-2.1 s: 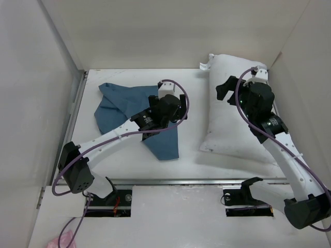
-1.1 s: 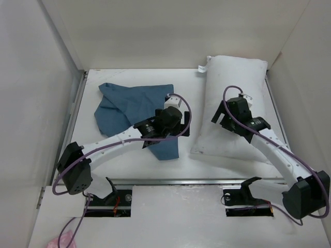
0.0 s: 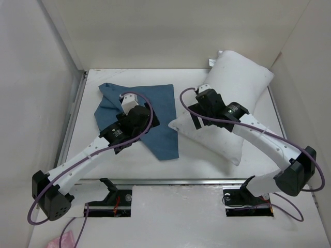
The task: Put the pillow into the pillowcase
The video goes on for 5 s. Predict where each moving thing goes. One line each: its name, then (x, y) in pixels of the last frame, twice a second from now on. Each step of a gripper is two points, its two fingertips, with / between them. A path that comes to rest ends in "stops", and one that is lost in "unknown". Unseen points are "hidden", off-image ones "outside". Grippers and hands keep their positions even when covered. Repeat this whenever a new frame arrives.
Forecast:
white pillow: (228, 107) (225, 103) (232, 94) (234, 88) (235, 88) (236, 90) (235, 96) (231, 100) (222, 98) (216, 92) (214, 87)
blue pillowcase: (141, 114) (141, 114) (141, 114) (141, 114) (141, 114) (141, 114) (141, 114) (140, 114) (140, 115) (139, 110) (138, 103)
robot's left gripper: (136, 124)/(155, 117) (140, 124)/(159, 119) (150, 125)/(168, 123) (163, 120)/(177, 120) (162, 122)/(173, 122) (165, 121)/(166, 121) (165, 108)/(166, 108) (164, 107)/(165, 107) (167, 109)/(168, 109) (167, 108)/(168, 108) (161, 115)/(162, 115)
robot's right gripper: (198, 121)/(216, 114) (199, 120)/(206, 116) (216, 91)/(217, 91) (219, 84)/(219, 84) (221, 84)/(221, 84) (221, 86)/(221, 86) (220, 99)/(221, 99) (198, 116)/(198, 115) (181, 109)/(182, 108) (172, 85)/(172, 85) (171, 79)/(171, 79)

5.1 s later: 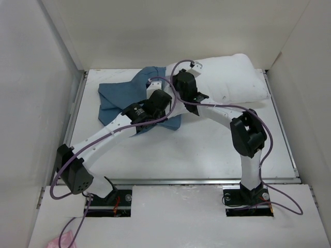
white pillow: (213, 85) (213, 86) (212, 88) (211, 89) (211, 89) (212, 92) (213, 97) (221, 105) (223, 105) stops
blue pillowcase: (138, 101) (141, 106) (143, 112) (141, 115) (141, 115) (141, 113) (141, 108) (140, 104) stops
robot's left gripper: (161, 116)/(161, 116) (172, 102)/(173, 102) (156, 99)/(176, 97) (135, 87)/(153, 82) (141, 87)/(154, 85) (152, 86)/(152, 86) (175, 71)/(176, 71) (180, 81)/(197, 83) (153, 94)/(174, 93) (159, 110)/(166, 110) (177, 104)/(178, 104)
robot's right gripper: (173, 77)/(174, 77) (171, 80)/(171, 80) (166, 93)/(177, 100) (177, 96)/(194, 99) (176, 89)/(192, 82) (174, 89)/(174, 89) (175, 96)/(175, 96) (179, 97)/(190, 94) (184, 110)/(200, 103) (178, 109)/(190, 103) (182, 96)/(182, 96)

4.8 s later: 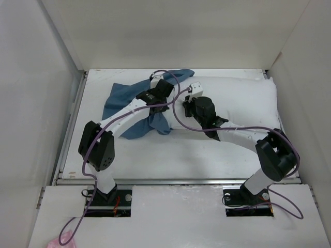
blue pillowcase: (141, 104) (141, 104) (143, 108) (145, 110) (146, 108) (154, 85) (154, 85) (154, 85) (154, 84) (152, 85) (143, 99)
robot's left gripper: (160, 108)/(161, 108) (184, 103)/(185, 103) (183, 116)/(188, 116) (164, 128)/(184, 127) (167, 121)/(185, 119) (163, 100)/(181, 98) (136, 118)/(154, 112) (146, 123)/(162, 118) (157, 107)/(172, 102) (173, 106)/(174, 106) (195, 123)/(195, 123)
robot's right gripper: (183, 103)/(183, 103) (187, 83)/(187, 83) (188, 88)/(188, 89) (190, 92)/(207, 96) (217, 89)/(233, 95) (204, 101)/(222, 101) (189, 110)/(204, 98) (193, 97)/(193, 97) (194, 94)/(194, 94) (188, 90)/(188, 90) (187, 88)/(187, 88)

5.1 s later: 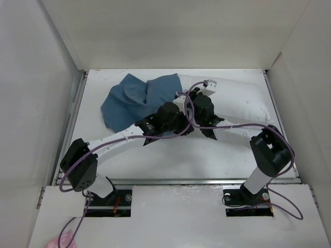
white pillow: (214, 107) (210, 111) (210, 113) (210, 113) (210, 113) (210, 113) (210, 114) (209, 122) (207, 128) (205, 125) (206, 123)
blue pillowcase: (141, 103) (141, 107) (143, 113) (143, 113) (143, 113) (143, 113) (145, 109) (153, 96) (156, 91) (152, 97) (153, 95)
robot's left gripper: (193, 129)/(194, 129) (178, 127)/(196, 133) (163, 103)/(185, 103) (154, 84)/(173, 85) (159, 84)/(177, 87) (164, 87)/(176, 89) (170, 84)/(170, 85) (197, 82)/(198, 83) (197, 96)/(198, 96) (192, 87)/(193, 87) (190, 81)/(190, 82)
robot's right gripper: (186, 92)/(186, 92) (179, 106)/(192, 105) (191, 102)/(208, 101) (197, 95)/(214, 92) (193, 95)/(209, 90) (195, 93)/(212, 87) (193, 97)/(193, 97) (193, 103)/(193, 103) (193, 103)/(197, 101) (205, 96)/(221, 90) (193, 99)/(193, 99)

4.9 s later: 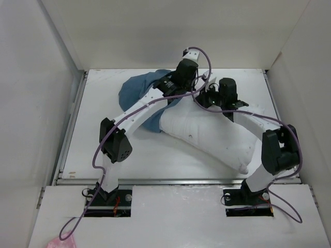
white pillow: (206, 123) (207, 121) (207, 124) (206, 125) (206, 125) (205, 124) (205, 123) (199, 119) (191, 112) (183, 106) (181, 110)
blue pillowcase: (152, 97) (160, 86) (163, 87) (164, 88) (165, 87) (165, 86) (165, 85) (157, 95) (144, 111) (130, 128) (127, 132)
robot's left gripper: (190, 82)/(191, 83) (209, 96)/(209, 96) (210, 102)/(211, 103) (191, 96)/(212, 100) (146, 128)/(165, 123) (135, 141)/(153, 133) (142, 131)/(159, 126) (153, 109)/(160, 106) (170, 107)/(171, 107) (183, 135)/(184, 135) (165, 125)/(184, 127)
robot's right gripper: (194, 100)/(194, 99) (197, 94)/(197, 94) (198, 96)/(198, 96) (206, 88)/(221, 92) (186, 111)/(203, 103) (173, 120)/(183, 114) (183, 107)/(183, 107) (184, 104)/(184, 104) (180, 93)/(180, 93) (176, 89)/(176, 89) (167, 109)/(180, 107)

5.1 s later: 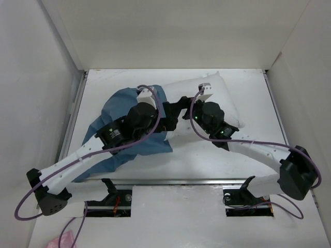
white pillow: (181, 111) (181, 111) (185, 112) (190, 113) (193, 114) (194, 114) (193, 113) (191, 111) (189, 109) (190, 103) (189, 103)
blue pillowcase: (127, 132) (127, 131) (132, 120) (137, 109) (141, 98) (141, 97) (141, 96) (138, 91) (136, 86) stops
robot's left gripper: (157, 120)/(177, 120) (157, 127)/(173, 127) (164, 125)/(165, 125) (178, 109)/(179, 109) (195, 100)/(197, 100) (152, 120)/(173, 119) (143, 142)/(162, 139) (143, 141)/(162, 137) (140, 139)/(155, 129) (151, 123)/(166, 118) (156, 114)/(167, 110)
robot's right gripper: (169, 104)/(183, 102) (190, 93)/(206, 95) (199, 98)/(214, 103) (203, 109)/(203, 109) (207, 117)/(207, 117) (187, 115)/(203, 110) (176, 123)/(188, 113) (180, 103)/(180, 103) (180, 91)/(180, 91) (180, 79)/(180, 79) (181, 81)/(181, 81)

